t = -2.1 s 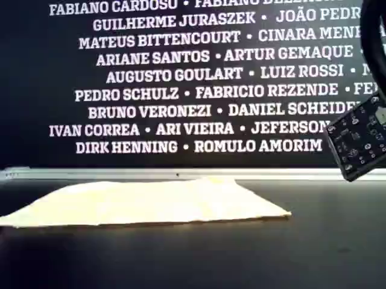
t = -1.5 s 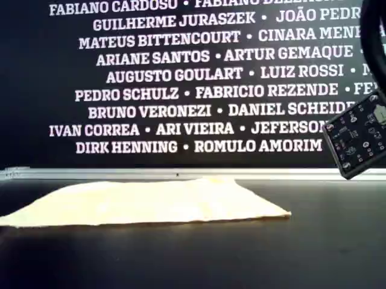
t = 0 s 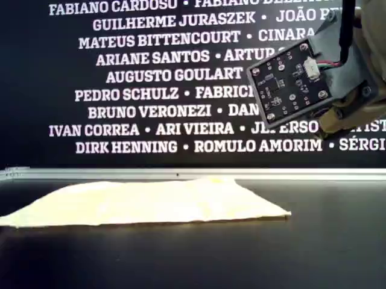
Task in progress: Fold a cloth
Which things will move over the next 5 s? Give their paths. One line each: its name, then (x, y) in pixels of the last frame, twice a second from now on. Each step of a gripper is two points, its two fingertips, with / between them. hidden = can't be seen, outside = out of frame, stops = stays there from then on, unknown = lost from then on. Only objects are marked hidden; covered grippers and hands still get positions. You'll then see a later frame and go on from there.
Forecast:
left gripper: outside outside outside outside (2, 223)/(17, 208) (12, 223)/(36, 203) (15, 224)/(38, 203) (23, 224)/(44, 202) (27, 225)/(42, 206) (29, 224)/(39, 212) (31, 224)/(37, 217)
right gripper: (317, 136)/(314, 131) (316, 139)/(312, 131) (310, 189)/(303, 170) (274, 221)/(267, 206) (258, 221)/(251, 206) (258, 215)/(250, 200) (274, 214)/(266, 199) (270, 213)/(263, 197) (269, 213)/(264, 201) (271, 214)/(268, 207) (274, 217)/(273, 211)

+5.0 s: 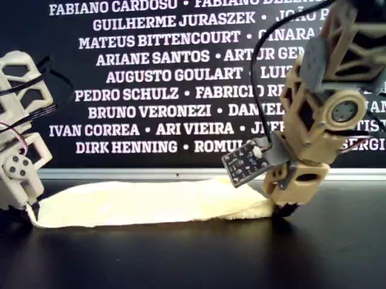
pale yellow cloth: (152, 203) (159, 209) (160, 212) (161, 212) (172, 188) (169, 189) (166, 185) (165, 186) (162, 188) (159, 189) (155, 188)
left gripper: (31, 224)/(37, 217) (2, 232)/(7, 226) outside (0, 225)/(3, 219) (49, 179)/(53, 173) (74, 181)/(78, 175) (95, 164)/(99, 160) (87, 169)/(91, 165) (88, 178)/(94, 166) (87, 183)/(96, 166) (83, 177)/(93, 161)
right gripper: (274, 217)/(273, 211) (288, 228)/(286, 220) (291, 229)/(289, 222) (296, 232)/(294, 224) (277, 154)/(276, 148) (262, 166)/(260, 160) (254, 166)/(252, 161) (253, 160)/(251, 155) (265, 162)/(260, 157) (272, 164)/(265, 157) (273, 152)/(266, 144)

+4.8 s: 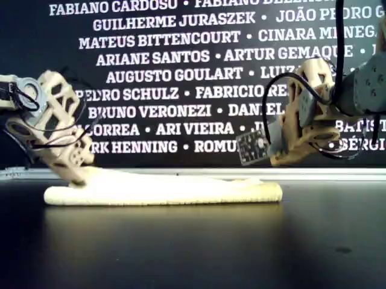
pale yellow cloth: (159, 190) (151, 187) (144, 184) (149, 191) (151, 194) stops
left gripper: (84, 185)/(95, 167) (81, 166)/(90, 151) (69, 151)/(81, 137) (58, 115)/(72, 100) outside outside outside outside outside outside (23, 207)/(47, 178)
right gripper: (273, 166)/(265, 158) (274, 131)/(268, 123) (276, 154)/(270, 141) (285, 93)/(278, 80) outside outside outside outside (364, 154)/(356, 131) (316, 182)/(309, 157) (269, 210)/(262, 185)

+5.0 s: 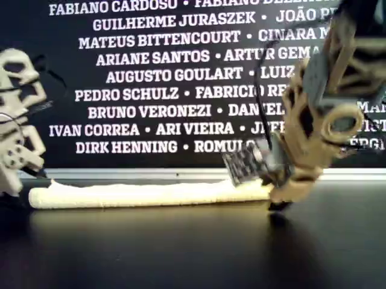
pale yellow cloth: (151, 194) (151, 194) (151, 194) (151, 194) (151, 194) (151, 194) (150, 194) (150, 196) (151, 203) (153, 207) (155, 211)
left gripper: (23, 207)/(47, 178) (43, 213)/(64, 184) (55, 211)/(73, 181) (57, 210)/(75, 180) (59, 209)/(77, 179) (56, 209)/(68, 187) (52, 210)/(59, 194) (41, 206)/(47, 190) (25, 219)/(38, 196) (18, 223)/(34, 198) (10, 227)/(30, 200)
right gripper: (269, 210)/(262, 185) (263, 205)/(256, 182) (252, 202)/(244, 181) (247, 202)/(241, 182) (242, 202)/(237, 182) (242, 198)/(238, 182) (241, 193)/(238, 181) (246, 196)/(245, 183) (255, 202)/(253, 187) (263, 209)/(261, 191) (271, 217)/(267, 196)

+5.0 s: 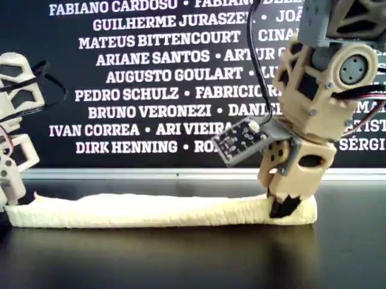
pale yellow cloth: (155, 211) (139, 202) (131, 214) (119, 216) (111, 218) stops
left gripper: (10, 227)/(30, 200) outside outside outside (0, 208)/(9, 179) outside outside outside outside outside outside
right gripper: (271, 217)/(267, 196) (272, 182)/(264, 161) (288, 188)/(277, 167) (285, 138)/(275, 117) (290, 114)/(279, 92) (307, 113)/(294, 92) (322, 78)/(314, 66) (330, 130)/(327, 123) (308, 188)/(305, 176) (269, 210)/(264, 189) (231, 232)/(223, 203)

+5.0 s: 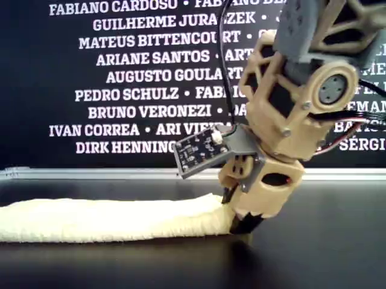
pale yellow cloth: (110, 219) (110, 219) (116, 219) (136, 217) (135, 208) (133, 198) (101, 198) (68, 205) (62, 207) stops
right gripper: (231, 232)/(223, 203) (216, 234)/(209, 207) (231, 232)/(227, 215) (277, 218)/(273, 203) (243, 170)/(238, 158) (209, 122)/(203, 113) (113, 135)/(107, 125) (26, 169)/(20, 160) (9, 181)/(6, 173) (2, 180)/(0, 169) (13, 170)/(0, 152)

